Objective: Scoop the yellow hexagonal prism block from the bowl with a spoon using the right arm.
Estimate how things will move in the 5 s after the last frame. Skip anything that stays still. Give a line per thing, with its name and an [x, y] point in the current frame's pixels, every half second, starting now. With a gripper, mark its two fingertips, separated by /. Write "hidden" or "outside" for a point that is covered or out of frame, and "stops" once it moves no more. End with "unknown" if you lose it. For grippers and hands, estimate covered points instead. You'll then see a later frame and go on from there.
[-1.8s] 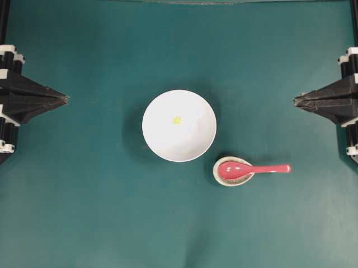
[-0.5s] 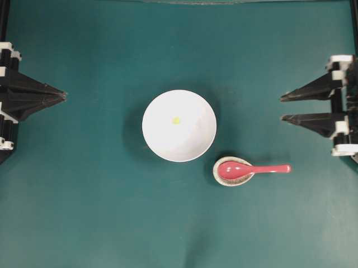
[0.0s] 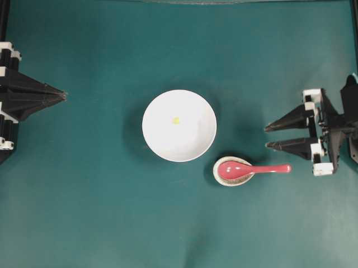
red spoon: [252, 170] [252, 170] [252, 170] [252, 170] [252, 169] [251, 169] [250, 163] [244, 155] [234, 136] [227, 121] [220, 119]
robot's left gripper: [60, 95]/[60, 101] [62, 97]/[62, 103] [62, 97]/[62, 103] [63, 95]/[63, 101] [63, 95]/[63, 101] [63, 95]/[63, 101] [63, 96]/[63, 101] [63, 96]/[63, 101] [64, 90]/[64, 95] stops
robot's right gripper: [273, 154]/[269, 123] [269, 176]/[265, 147] [269, 181]/[266, 151] [267, 184]/[264, 155] [265, 186]/[262, 157] [264, 178]/[262, 159] [266, 175]/[265, 156] [257, 169]/[256, 148] [248, 145]/[247, 124] [240, 128]/[239, 108] [229, 124]/[228, 104]

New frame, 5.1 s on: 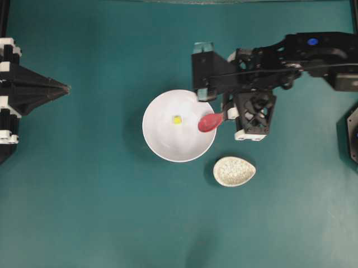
red spoon: [219, 118] [215, 118] [211, 117] [201, 117] [191, 118] [181, 124] [178, 124] [178, 125] [179, 124] stops
yellow hexagonal block: [176, 120] [176, 120] [176, 120] [175, 121] [168, 124] [158, 128] [156, 128] [156, 128] [154, 124] [153, 121] [154, 121]
robot's right gripper: [227, 124]/[226, 104] [218, 120]/[216, 100] [216, 122]/[214, 103] [204, 121]/[202, 102] [192, 123]/[191, 105] [182, 129]/[182, 110] [180, 129]/[179, 110] [182, 130]/[182, 111] [185, 130]/[185, 111] stops

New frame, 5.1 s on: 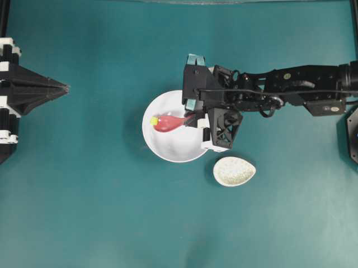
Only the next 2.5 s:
red spoon: [180, 122] [181, 123] [185, 122] [188, 121] [195, 117] [203, 114]
yellow hexagonal block: [154, 121] [155, 122] [160, 123] [163, 121] [169, 117] [176, 114]
robot's right gripper: [186, 129]/[187, 110] [187, 131]/[188, 112] [191, 131]/[192, 112] [195, 131]/[197, 111] [203, 128]/[205, 107] [214, 125]/[216, 104]

